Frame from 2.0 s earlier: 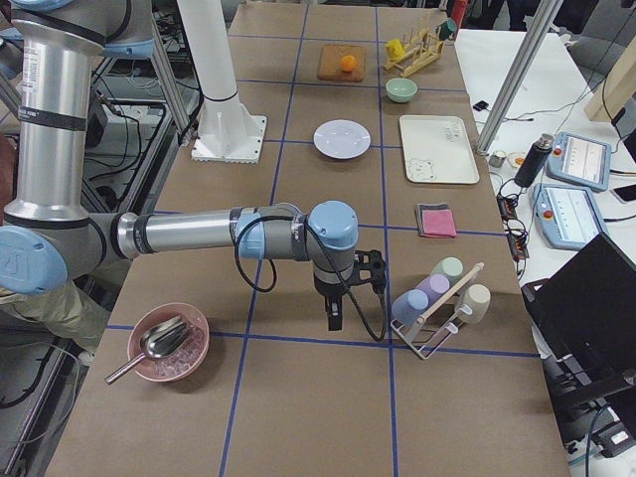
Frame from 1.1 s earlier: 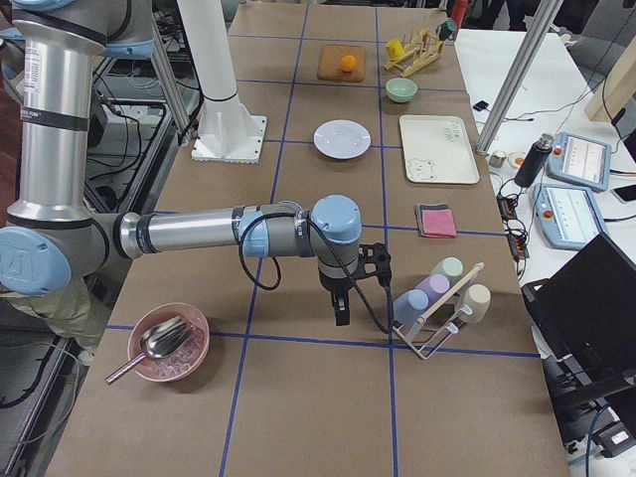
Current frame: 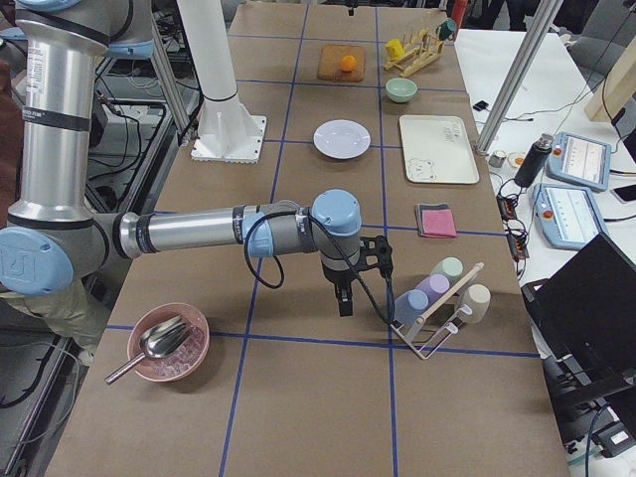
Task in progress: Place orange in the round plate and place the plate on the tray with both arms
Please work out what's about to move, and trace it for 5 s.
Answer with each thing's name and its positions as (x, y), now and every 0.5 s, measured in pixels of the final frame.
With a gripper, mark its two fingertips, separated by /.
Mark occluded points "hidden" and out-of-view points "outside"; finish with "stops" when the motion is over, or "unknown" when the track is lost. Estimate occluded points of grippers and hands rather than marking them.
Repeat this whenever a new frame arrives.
orange: (348, 64) (348, 64) (348, 64) (348, 64) (348, 64) (348, 64) (348, 64) (351, 66) (352, 77) (348, 107) (339, 130)
robot's left gripper: (357, 17)/(353, 24) (351, 40)/(348, 49) (353, 53)/(350, 63) (353, 56)/(351, 67) (351, 59)/(348, 70) (351, 60)/(348, 72) (351, 66)/(347, 77) (351, 68)/(348, 76) (357, 79)/(355, 89) (350, 110)/(350, 120) (340, 131)/(341, 143)
robot's right gripper: (341, 277)/(346, 311) (341, 278)/(345, 311) (341, 278)/(345, 312) (341, 278)/(345, 312) (341, 278)/(345, 312) (341, 278)/(345, 312) (341, 278)/(345, 312) (342, 278)/(346, 311) (348, 268)/(356, 301) (350, 250)/(357, 283) (352, 243)/(358, 275)

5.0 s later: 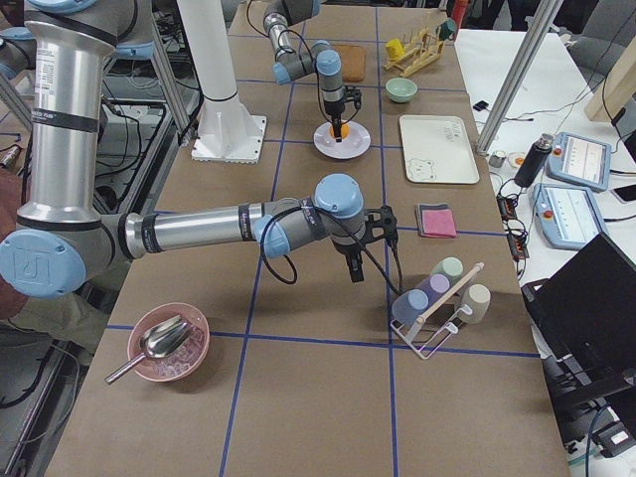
orange: (339, 130) (336, 138) hidden hidden hidden hidden (333, 139) (333, 139) (335, 139) (344, 135) (357, 130)
white round plate: (342, 139) (342, 139) (342, 139) (342, 139) (342, 139) (342, 139) (342, 139) (342, 139) (344, 138) (349, 135) (355, 131)
robot's left gripper: (340, 131)/(341, 143) (337, 132)/(338, 145) (355, 90)/(352, 102) (380, 30)/(373, 42) outside outside stops
robot's right gripper: (352, 243)/(358, 275) (358, 228)/(362, 260) (370, 193)/(368, 223) (372, 157)/(363, 184) (352, 140)/(341, 164) (331, 136)/(319, 156) (330, 139)/(318, 158) (332, 143)/(321, 160) (331, 150)/(327, 155) (334, 145)/(332, 148) (344, 135)/(344, 136)

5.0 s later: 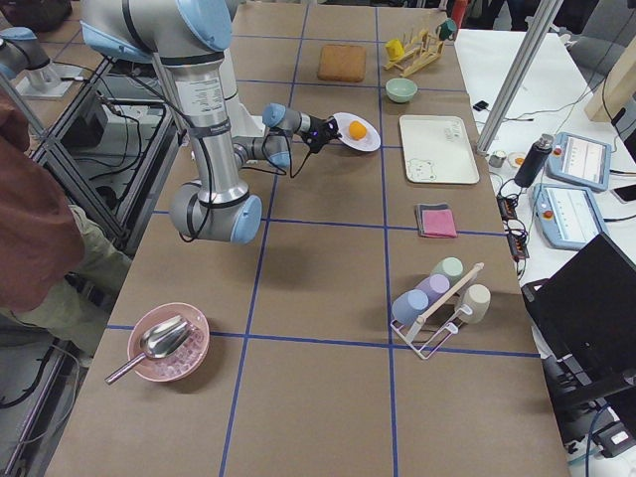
orange: (357, 130) (379, 125) (401, 130) (424, 136) (447, 143) (444, 145) stops
white round plate: (355, 131) (370, 123) (392, 128) (414, 134) (436, 140) stops
robot's right gripper: (344, 135)/(344, 136) (358, 129)/(358, 130) (389, 132)/(389, 133) (415, 137)/(414, 138) (420, 139)/(418, 143) (405, 132)/(394, 152) (409, 158)/(404, 177) (409, 199)/(416, 220) (383, 264)/(396, 292) (346, 296)/(354, 330) (331, 304)/(337, 339)

